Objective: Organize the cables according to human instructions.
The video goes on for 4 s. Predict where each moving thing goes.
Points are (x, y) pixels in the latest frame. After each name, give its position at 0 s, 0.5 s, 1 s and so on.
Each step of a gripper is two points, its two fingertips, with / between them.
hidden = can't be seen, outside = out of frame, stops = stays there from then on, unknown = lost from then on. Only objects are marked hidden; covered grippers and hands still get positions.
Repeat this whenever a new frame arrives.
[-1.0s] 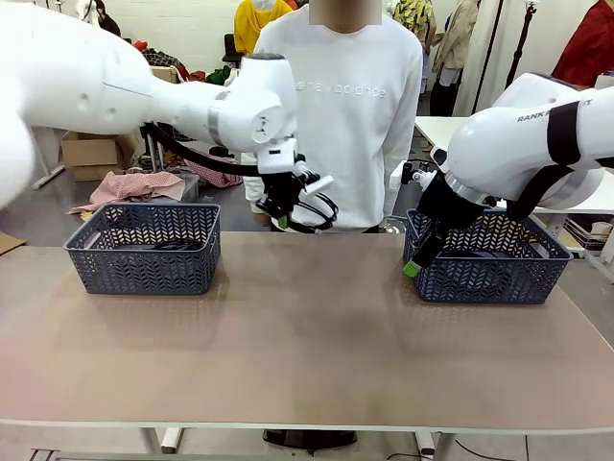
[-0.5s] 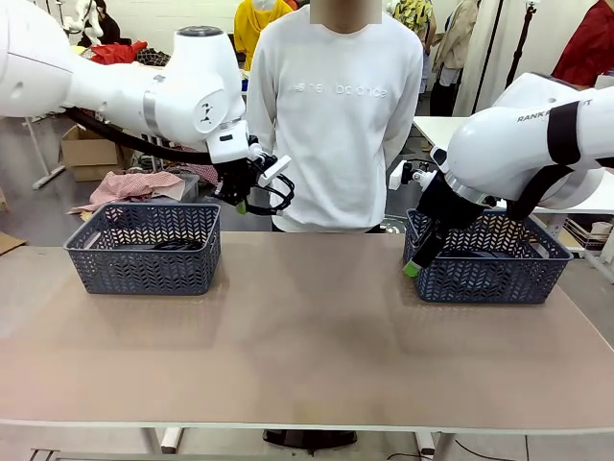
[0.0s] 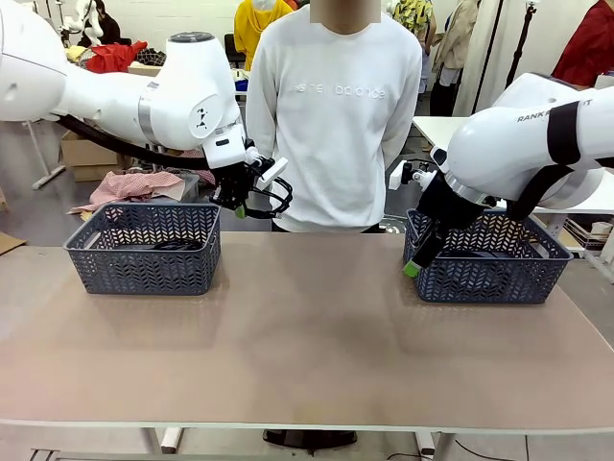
coiled black cable: (264, 199) (231, 199) (198, 199) (178, 202) (176, 206) (176, 208) (172, 230) (170, 244) (170, 244)
robot's left gripper: (243, 215)/(245, 212) (240, 213)/(243, 210) (186, 208)/(189, 204) (156, 225)/(158, 221) (157, 228)/(158, 224) (157, 230)/(158, 226) (152, 235)/(160, 219) (149, 236)/(160, 212) (148, 240)/(161, 211)

